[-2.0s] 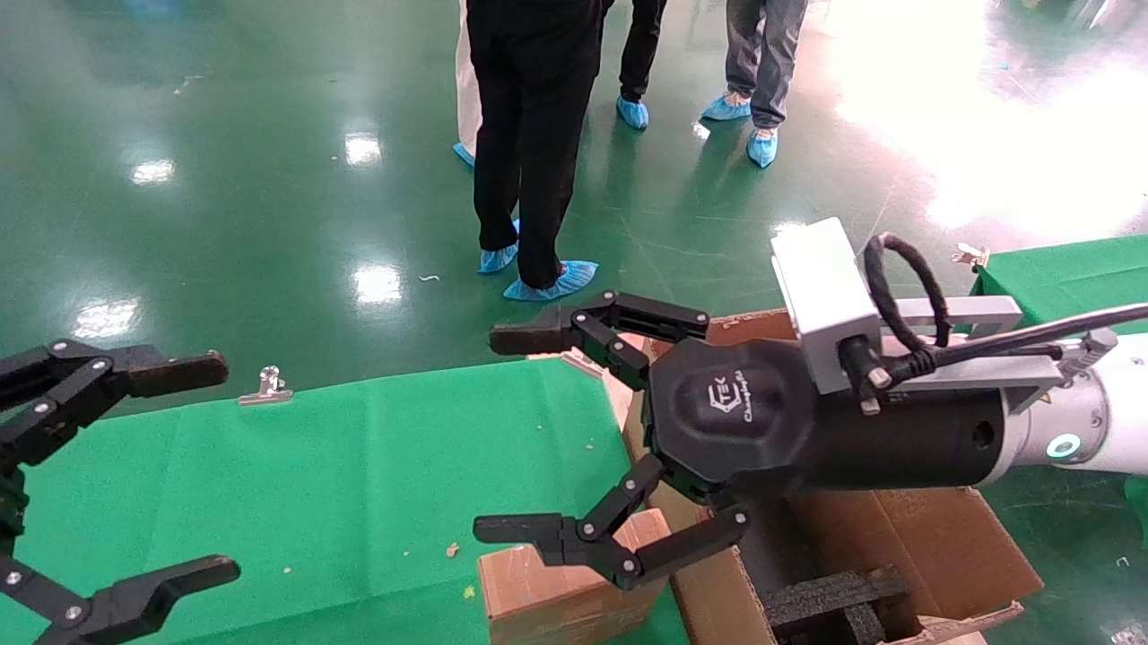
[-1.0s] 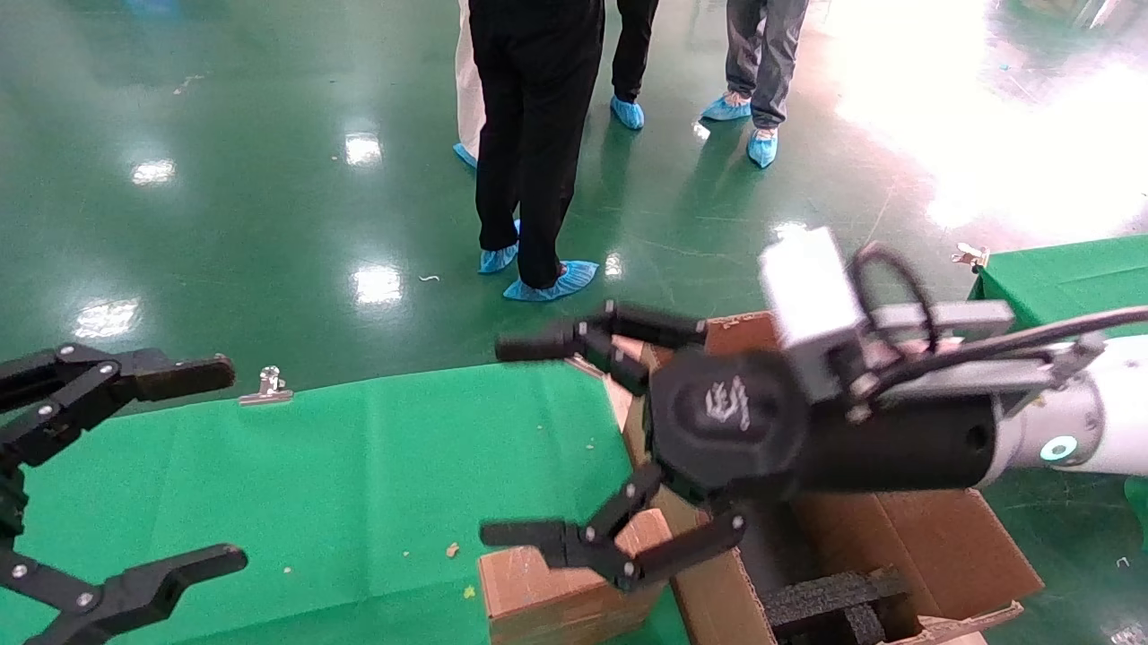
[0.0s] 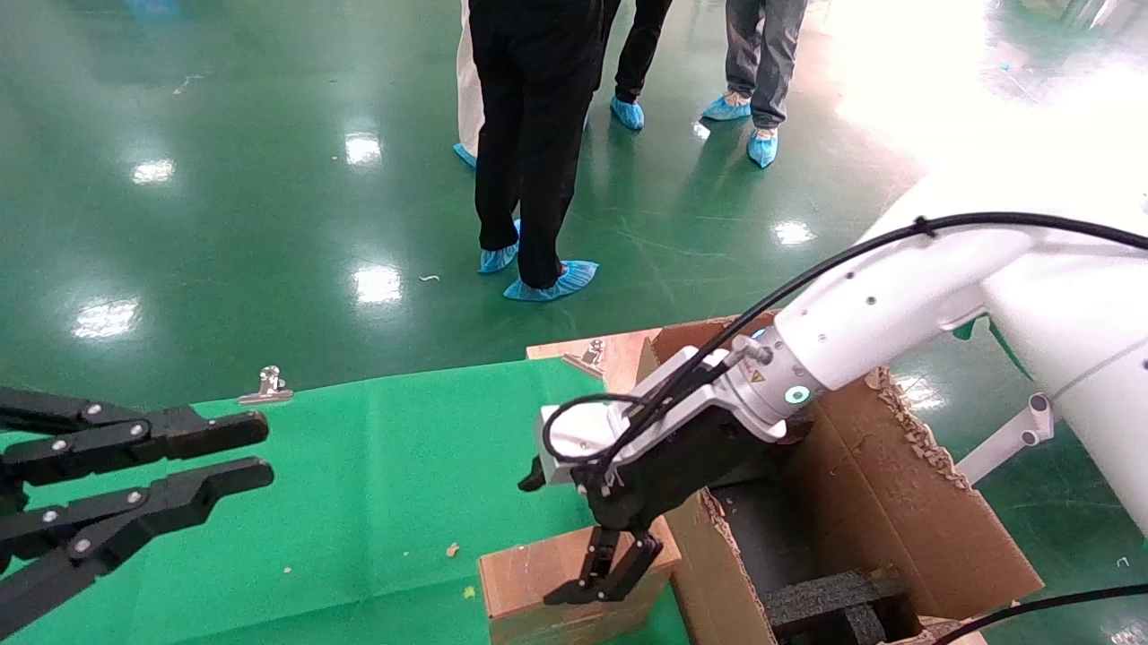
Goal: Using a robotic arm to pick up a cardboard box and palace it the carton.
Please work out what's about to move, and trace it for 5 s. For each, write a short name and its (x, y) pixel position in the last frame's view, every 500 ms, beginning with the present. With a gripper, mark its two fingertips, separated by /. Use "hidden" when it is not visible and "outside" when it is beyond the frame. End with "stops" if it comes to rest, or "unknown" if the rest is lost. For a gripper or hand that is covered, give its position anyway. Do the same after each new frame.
small cardboard box: (576, 584) (576, 584) (576, 584) (576, 583) (575, 574) (568, 515) (613, 374) (770, 326) (833, 370) (897, 414) (887, 434)
robot's left gripper: (178, 486)/(173, 440) (179, 468)/(177, 456) (178, 476)/(175, 448) (171, 508)/(164, 422) (150, 550)/(139, 397) (138, 567)/(127, 389) stops
robot's right gripper: (553, 580)/(531, 492) (586, 589)/(551, 509) (594, 595)/(555, 518) (588, 591)/(554, 525) (575, 580)/(556, 541) (557, 502)/(548, 480) (638, 351)/(631, 328) (832, 328)/(828, 307) (893, 363)/(896, 346) (897, 365)/(907, 356) (902, 400)/(913, 394)

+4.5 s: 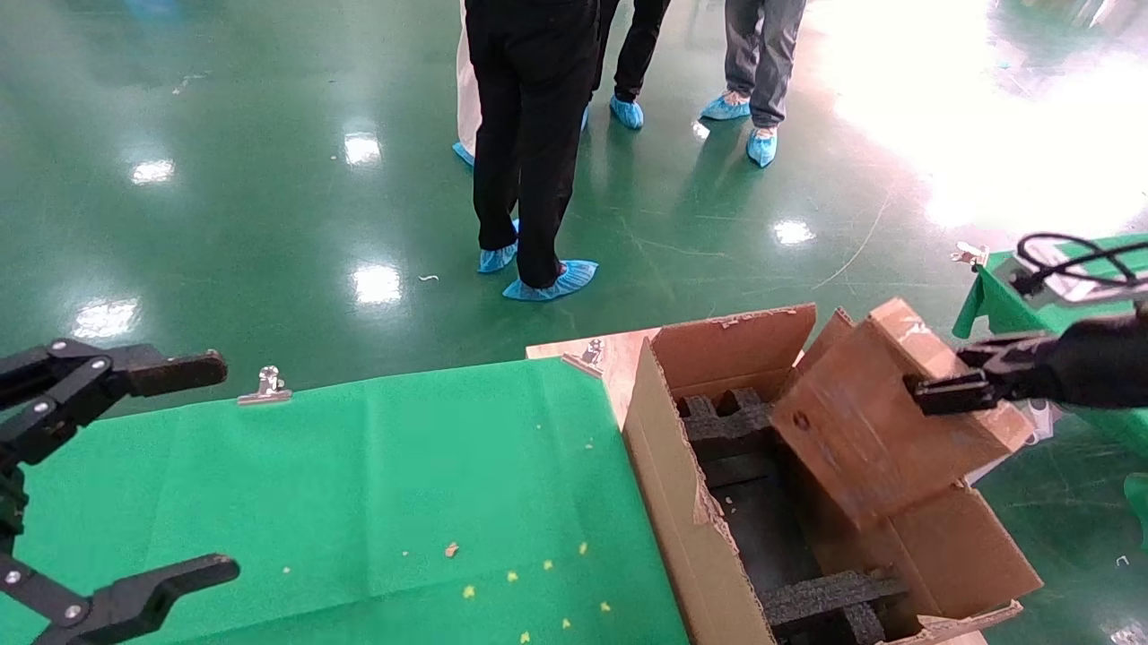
small cardboard box: (897, 414) (887, 434) (877, 454) (888, 462) (884, 457) (863, 468) (857, 479) (850, 490) (841, 500) (828, 510) (820, 516)
robot's right gripper: (897, 365)/(907, 356) (902, 400)/(913, 394) (892, 411)/(903, 406) (894, 418)/(906, 416) (884, 416)/(896, 413) (857, 429)/(868, 426) (840, 455)/(851, 452) (833, 476)/(843, 473) (830, 478)/(844, 474) (822, 466)/(852, 456) (748, 384)/(792, 364)

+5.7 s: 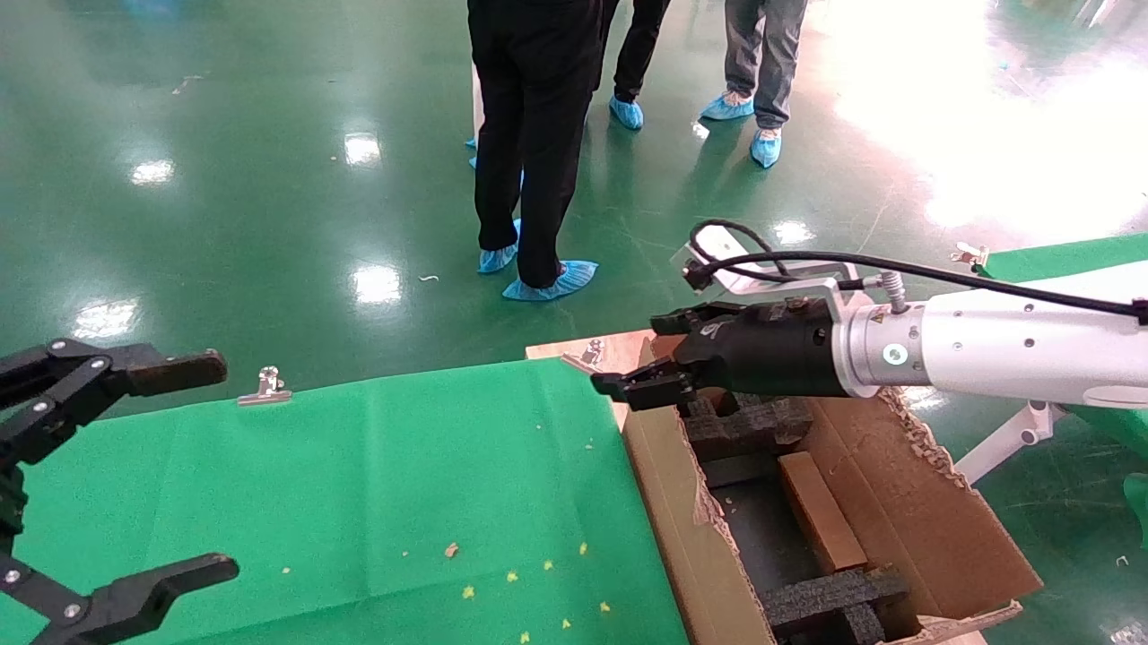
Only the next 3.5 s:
robot's right gripper: (607, 368)/(652, 324) (564, 384)/(607, 334) (498, 411)/(535, 344) (463, 439)/(491, 346) (482, 478)/(494, 345) (510, 499)/(514, 346) (505, 497)/(510, 347) unknown

